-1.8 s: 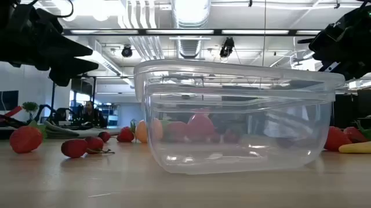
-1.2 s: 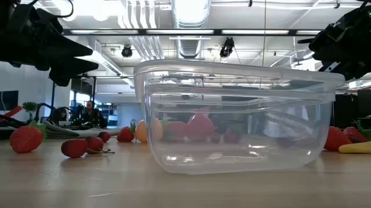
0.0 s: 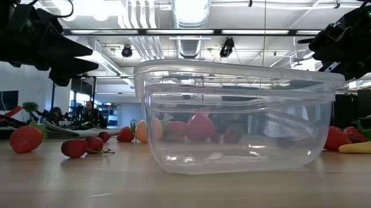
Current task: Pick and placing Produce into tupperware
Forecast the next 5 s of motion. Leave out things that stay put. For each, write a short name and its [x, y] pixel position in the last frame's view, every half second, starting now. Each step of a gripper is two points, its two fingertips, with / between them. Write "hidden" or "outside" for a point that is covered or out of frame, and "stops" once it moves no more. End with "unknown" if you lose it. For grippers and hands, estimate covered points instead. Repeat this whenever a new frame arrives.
robot's left gripper: [95, 72]/[90, 62] [95, 72]/[90, 62] [95, 72]/[90, 62] [97, 59]/[94, 41] [98, 26]/[91, 3] [96, 23]/outside [97, 27]/[91, 4] [97, 27]/[91, 5] [97, 29]/[92, 7] [97, 32]/[93, 10] [98, 34]/[94, 13]
robot's right gripper: [312, 60]/[290, 85] [312, 60]/[290, 85] [311, 60]/[290, 85] [301, 59]/[284, 81] [301, 61]/[282, 78] [294, 13]/[277, 44] outside/[282, 15] outside/[278, 17] [247, 41]/[256, 63] [231, 87]/[241, 94] [202, 106]/[207, 110]

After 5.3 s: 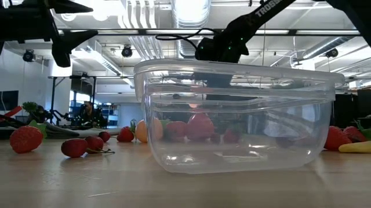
orange mandarin: hidden hidden hidden hidden hidden hidden [194, 124] [206, 89] [227, 56] [233, 65] [226, 92]
robot's left gripper: [98, 35]/[96, 16] [99, 39]/[97, 21] [100, 41]/[98, 23] [100, 41]/[98, 22] [100, 41]/[98, 22] [100, 41]/[98, 22] [100, 41]/[98, 22] [99, 42]/[98, 24] [98, 48]/[99, 32] [98, 51]/[100, 36] [101, 50]/[99, 33]
robot's right gripper: [205, 111]/[208, 114] [206, 123]/[205, 122] [201, 130]/[201, 129] [193, 129]/[194, 127] [191, 134]/[192, 131] [196, 135]/[197, 133] [194, 133]/[197, 131] [203, 88]/[204, 92] [244, 62]/[238, 71] [233, 59]/[227, 74] [224, 102]/[226, 110]

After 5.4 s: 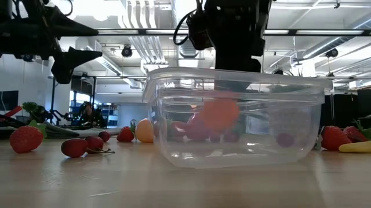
orange mandarin: [220, 113] [233, 125] [242, 132] stops
round red strawberry: [27, 139] [27, 139] [27, 139] [27, 139] [27, 139] [31, 139] [35, 138] [38, 138] [43, 138] [47, 138] [54, 132]
robot's left gripper: [100, 60]/[98, 42] [90, 83]/[83, 64] [57, 104]/[27, 95] [44, 119]/outside [40, 143]/outside [47, 144]/[3, 148] [44, 143]/[18, 145] [50, 141]/[21, 143] [55, 138]/[27, 140] [57, 144]/[31, 147] [59, 141]/[39, 144]
robot's right gripper: [221, 93]/[227, 105] [202, 56]/[215, 67] [227, 28]/[241, 35] [252, 32]/[262, 35] [265, 45]/[275, 46] [265, 47]/[276, 47] [263, 46]/[275, 48] [264, 46]/[275, 48] [265, 45]/[276, 47] [265, 44]/[277, 47] [265, 43]/[279, 46]

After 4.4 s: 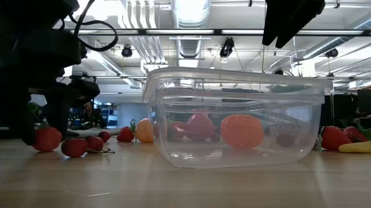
round red strawberry: [46, 138] [50, 138] [71, 107] [148, 49] [176, 104] [181, 128] [184, 135] stops
robot's left gripper: [58, 141]/[32, 144] [59, 142]/[38, 144] [85, 108]/[66, 106] [161, 58]/[154, 52] [178, 108]/[174, 105] [179, 105]/[176, 99] [183, 67]/[180, 52] [176, 44]/[172, 24] [162, 47]/[154, 24] [158, 51]/[147, 31] [148, 43]/[136, 24]
robot's right gripper: [265, 44]/[277, 47] [265, 43]/[279, 47] [267, 24]/[286, 34] outside/[299, 1] outside outside/[330, 5] outside outside [365, 78]/[346, 88] outside/[342, 107] outside/[336, 109]

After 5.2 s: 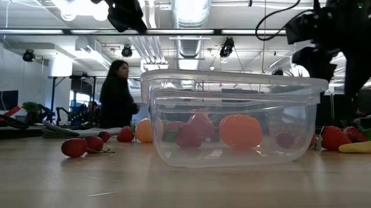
large leafy strawberry: [357, 135] [357, 135] [357, 135] [357, 135] [357, 135] [354, 135] [353, 135] [351, 135] [349, 134] [338, 127] [328, 120]
robot's left gripper: [145, 28]/[135, 9] [103, 42]/[96, 27] [89, 57]/[81, 45] [95, 65]/[89, 57] [96, 69]/[90, 61] stops
robot's right gripper: [347, 98]/[317, 98] [354, 107]/[322, 105] [358, 119]/[329, 116] [364, 134]/[334, 128] [370, 142]/[338, 137] [366, 149]/[336, 140] [362, 147]/[336, 140] [358, 148]/[336, 142] [356, 148]/[339, 143] [346, 140]/[333, 138] [335, 128]/[325, 127]

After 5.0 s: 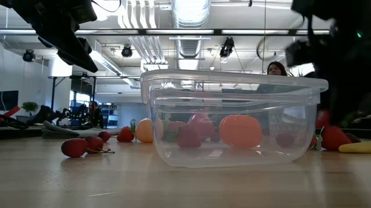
large leafy strawberry: [327, 120] [260, 67] [210, 90] [191, 139] stops
dark red cherry: [104, 136] [104, 136] [104, 136] [104, 136] [104, 136] [104, 136] [104, 136] [104, 136] [107, 134] [115, 116] [122, 74]
robot's left gripper: [96, 69]/[91, 61] [97, 69]/[90, 61] [97, 68]/[90, 61] [96, 72]/[89, 65] [104, 112]/[98, 112] [112, 126]/[104, 128] [108, 134]/[100, 137] [108, 137]/[100, 140] [108, 140]/[104, 142] [118, 122]/[116, 122] [129, 59]/[127, 56]
robot's right gripper: [330, 123]/[321, 122] [255, 61]/[252, 69] [205, 67]/[209, 82] [183, 25]/[200, 56] [214, 30]/[227, 48] [253, 43]/[260, 53] [272, 52]/[278, 65] [279, 63]/[285, 74] stops

